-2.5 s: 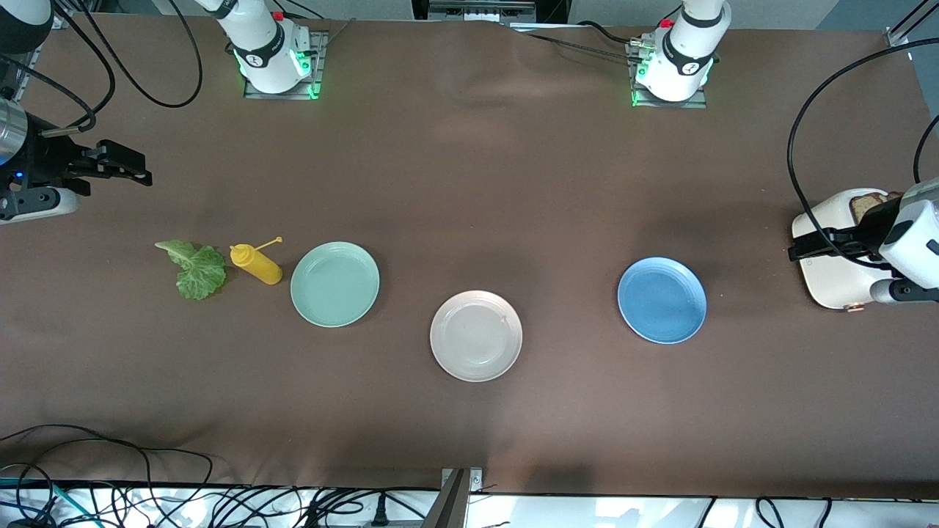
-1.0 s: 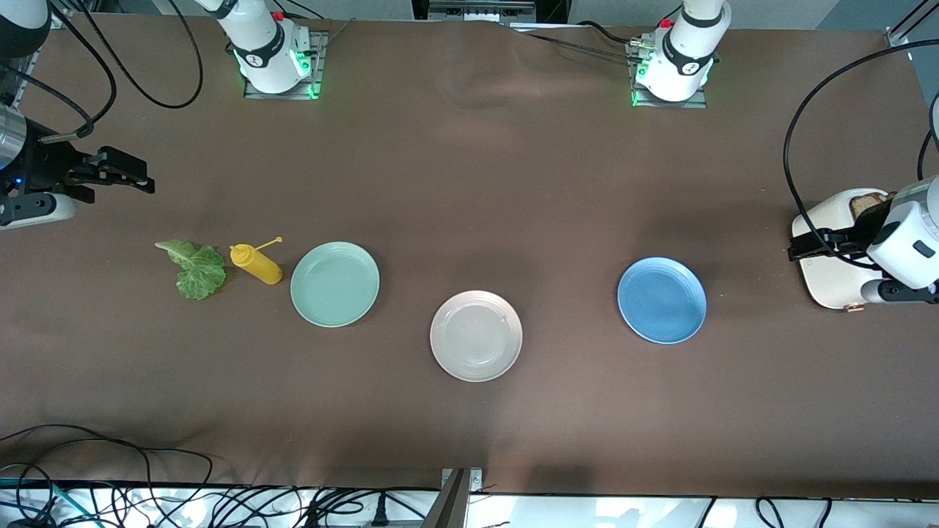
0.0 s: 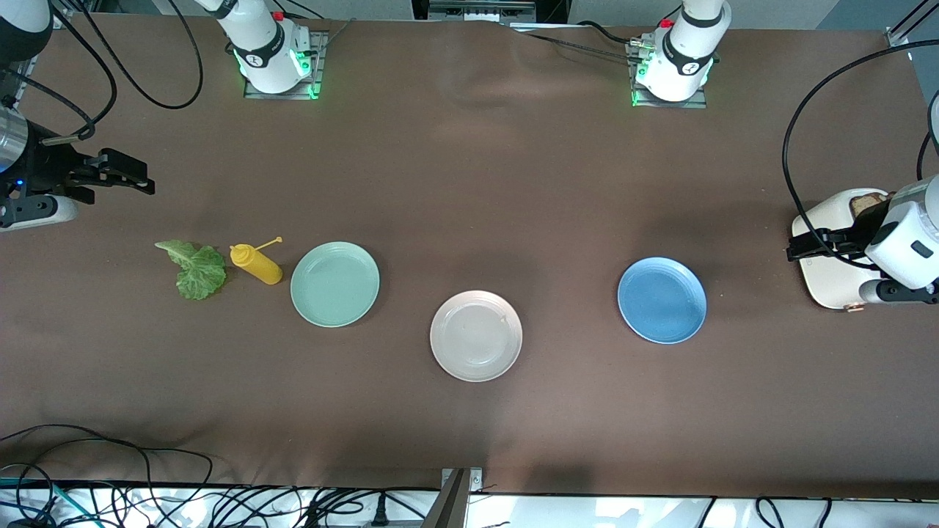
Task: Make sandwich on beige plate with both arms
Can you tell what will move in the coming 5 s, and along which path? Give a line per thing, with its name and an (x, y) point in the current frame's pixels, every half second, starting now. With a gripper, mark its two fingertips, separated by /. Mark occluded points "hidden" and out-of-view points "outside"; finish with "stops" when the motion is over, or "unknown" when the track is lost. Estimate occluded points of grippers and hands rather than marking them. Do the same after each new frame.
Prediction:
light brown bread slice: (871, 221) (871, 221) (871, 221) (871, 221) (871, 221) (871, 221) (871, 221) (873, 222) (883, 224) (889, 230) (778, 246)
robot's left gripper: (790, 254)/(847, 253) (790, 254)/(846, 253) (792, 255)/(848, 253) (842, 254)/(897, 247) (891, 247)/outside (882, 244)/(931, 237) (863, 237)/(908, 231) (867, 224)/(885, 221) (889, 225)/(895, 224) (920, 215)/(925, 215) (804, 230)/(809, 230)

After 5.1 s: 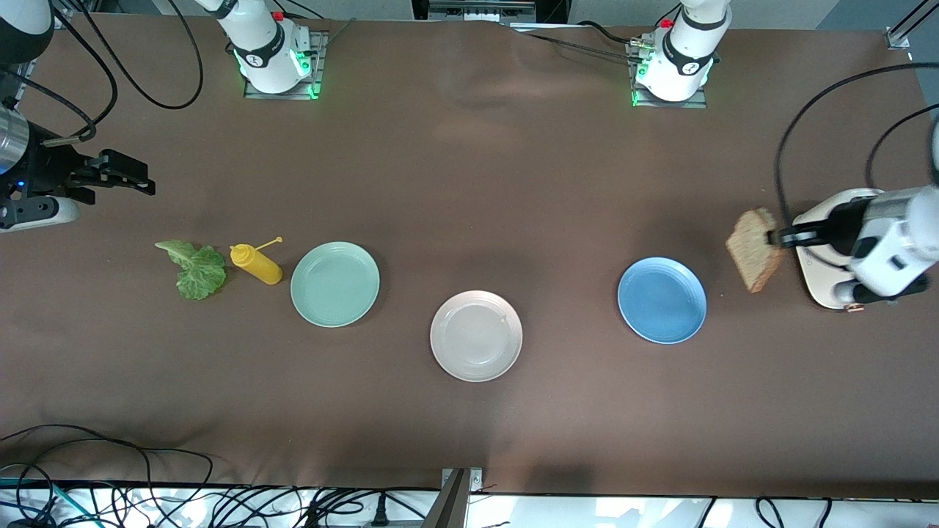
light brown bread slice: (754, 249) (620, 297) (519, 343) (488, 346) (469, 348) (472, 348) (475, 345) (479, 341) stops
robot's left gripper: (771, 236)/(775, 236) (629, 286)/(632, 284) (522, 333)/(524, 331) (475, 336)/(478, 334) (472, 335)/(474, 334) (475, 339)/(478, 336) (471, 344)/(486, 330) (483, 350)/(507, 329) (495, 342)/(522, 322) (515, 337)/(544, 318) (604, 329)/(637, 309)

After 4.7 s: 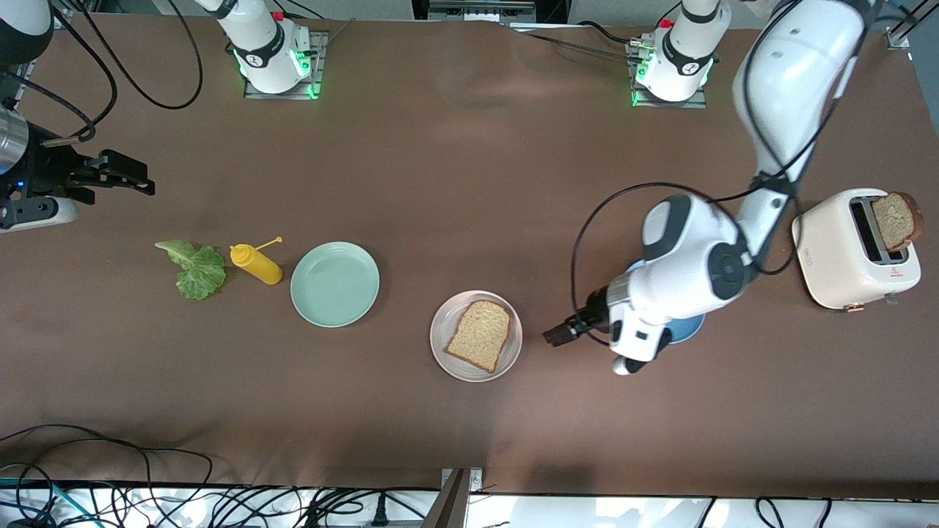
robot's left gripper: (544, 336)/(575, 315) (660, 316)/(696, 296) (813, 278)/(857, 265) (886, 244)/(938, 238) (855, 224)/(916, 224) (846, 227)/(905, 228) (842, 229)/(900, 230) (824, 236)/(878, 235) (824, 244)/(879, 242) (831, 245)/(887, 243) (849, 230)/(910, 228)
robot's right gripper: (94, 198)/(150, 190) (86, 204)/(141, 195) (74, 220)/(130, 211) (84, 248)/(138, 239) (99, 270)/(149, 260) (120, 292)/(167, 279) (149, 282)/(191, 270) (166, 273)/(204, 258) (166, 275)/(202, 259) (175, 274)/(199, 262) (184, 265)/(188, 263)

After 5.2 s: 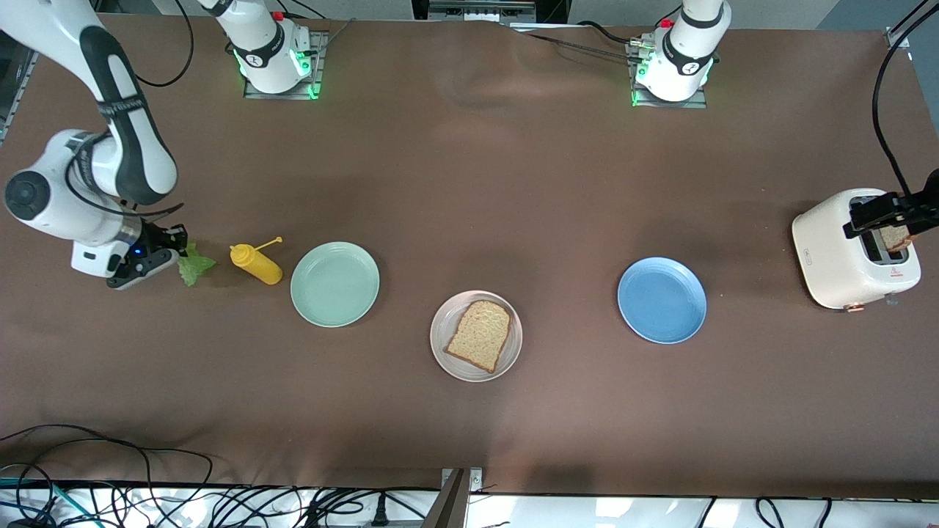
green lettuce leaf: (192, 264) (205, 247) (219, 231) (302, 241) (398, 269) (460, 298) (478, 315) (486, 329) (489, 336) stops
robot's left gripper: (847, 232)/(906, 229) (827, 240)/(884, 238) (834, 240)/(890, 237) stops
robot's right gripper: (177, 257)/(181, 255) (162, 230)/(165, 229) (194, 219)/(197, 217) (286, 228)/(289, 227) (385, 252)/(388, 252) (455, 278)/(458, 278) (468, 314)/(471, 314) (478, 319)/(481, 318) (477, 321)/(482, 320) (474, 326)/(494, 323) (464, 327)/(500, 320)

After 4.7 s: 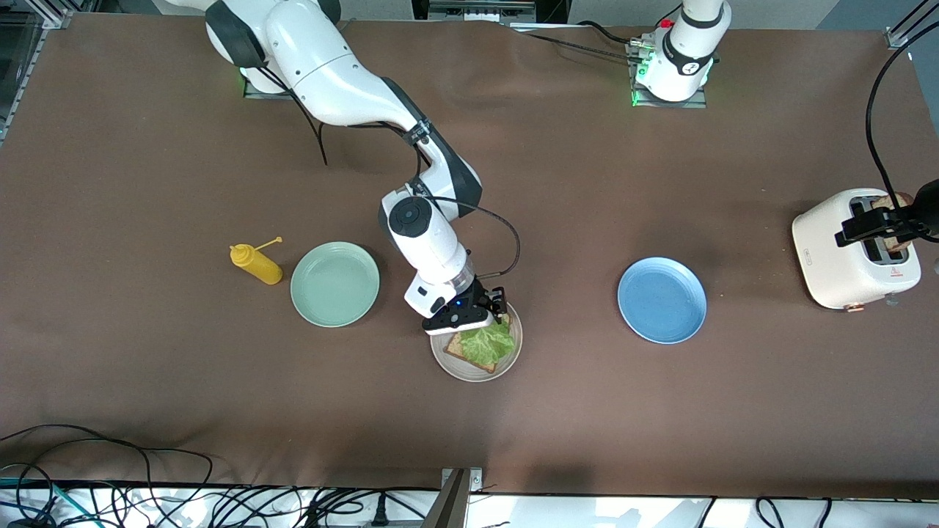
robot's right gripper: (469, 327)/(497, 322) (462, 326)/(501, 319) (422, 307)/(463, 302) (366, 288)/(409, 279) (279, 267)/(322, 249) (206, 249)/(242, 217) (170, 237)/(195, 196) (158, 236)/(173, 193) (186, 252)/(194, 210) (230, 261)/(232, 222) (246, 268)/(248, 230)

